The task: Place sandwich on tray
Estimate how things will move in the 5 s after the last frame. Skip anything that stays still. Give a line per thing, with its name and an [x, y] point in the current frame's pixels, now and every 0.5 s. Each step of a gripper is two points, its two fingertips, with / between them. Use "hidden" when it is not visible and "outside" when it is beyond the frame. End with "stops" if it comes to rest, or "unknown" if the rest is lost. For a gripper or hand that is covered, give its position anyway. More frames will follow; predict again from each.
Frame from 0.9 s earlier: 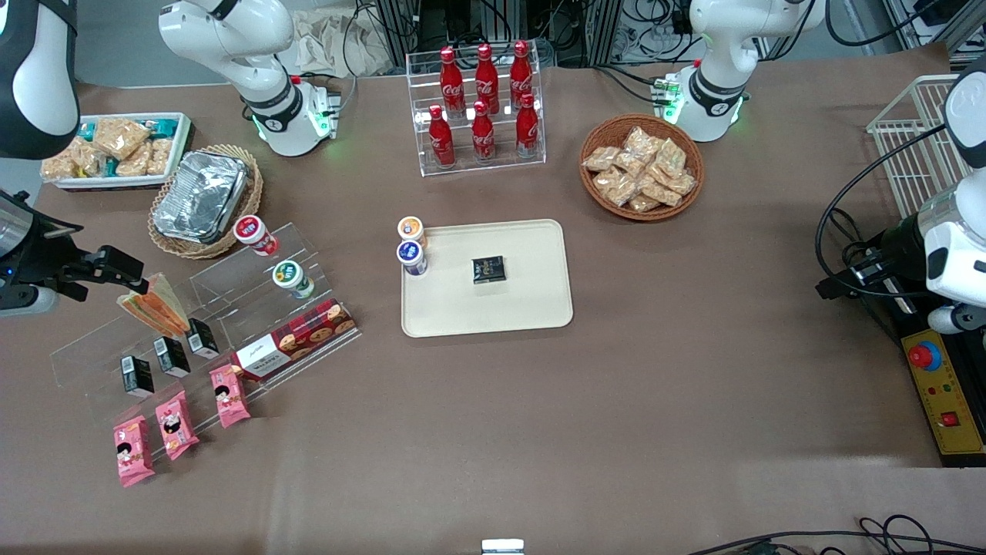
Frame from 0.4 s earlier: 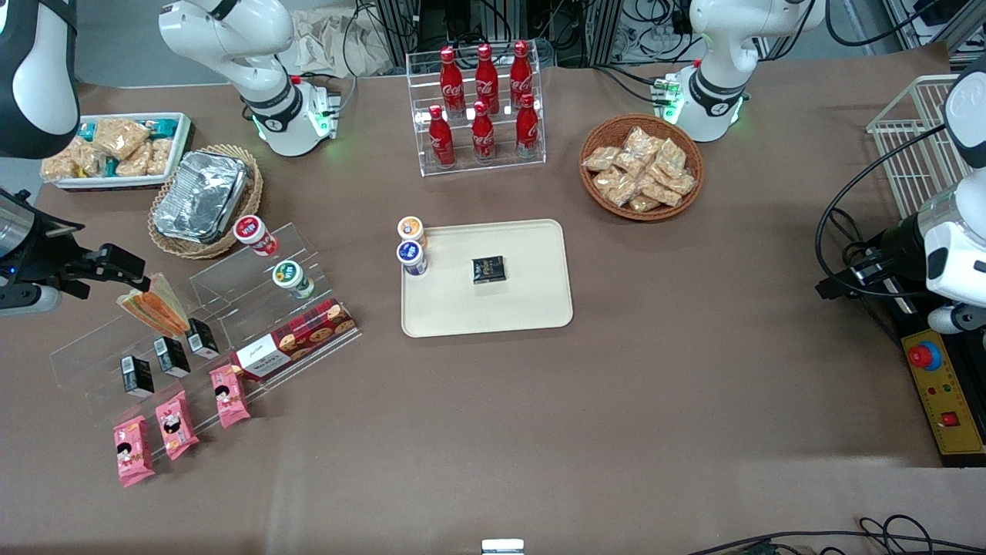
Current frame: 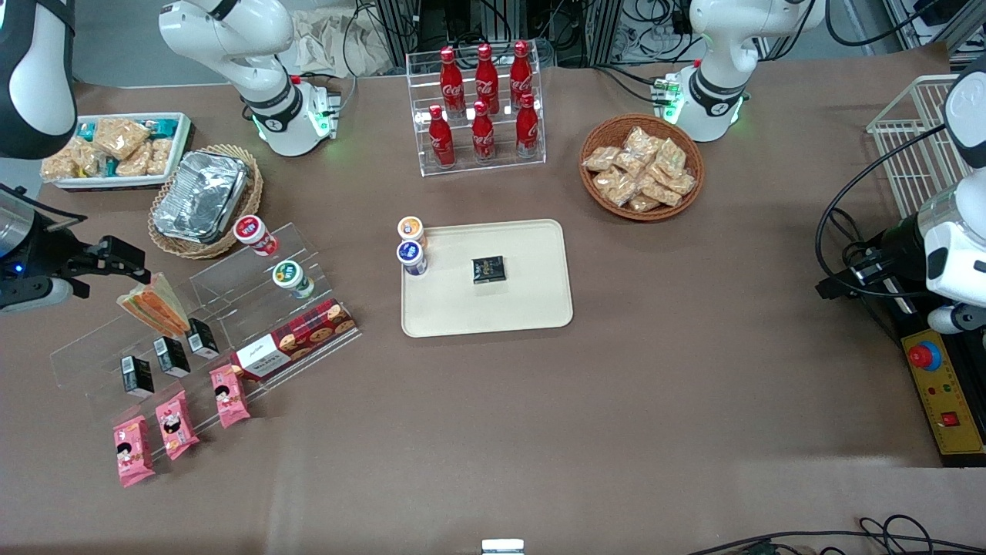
wrapped sandwich: [154, 305] [154, 305] [154, 305] [154, 305] [152, 307] [144, 313] [135, 319] [148, 322] [276, 316] [384, 308] [455, 308]
gripper: [92, 291]/[148, 279] [56, 292]/[107, 261] [85, 297]/[128, 261] [111, 312]/[151, 280] [120, 314]/[159, 284] [137, 310]/[160, 293] [132, 315]/[147, 304] [131, 319]/[140, 311] [254, 314]/[260, 305] [371, 310]/[373, 301] [462, 305]/[461, 297]

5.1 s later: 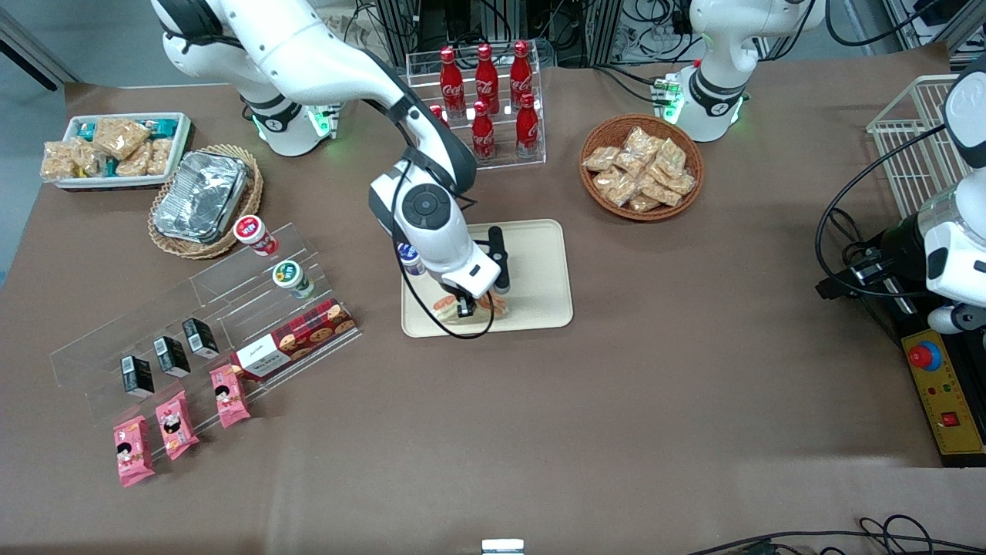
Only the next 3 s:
gripper: [470, 306]/[469, 298] [477, 313]/[475, 305] [476, 325]/[473, 299] [420, 340]/[423, 296] [265, 356]/[297, 311] [152, 318]/[207, 292] [96, 283]/[156, 274]

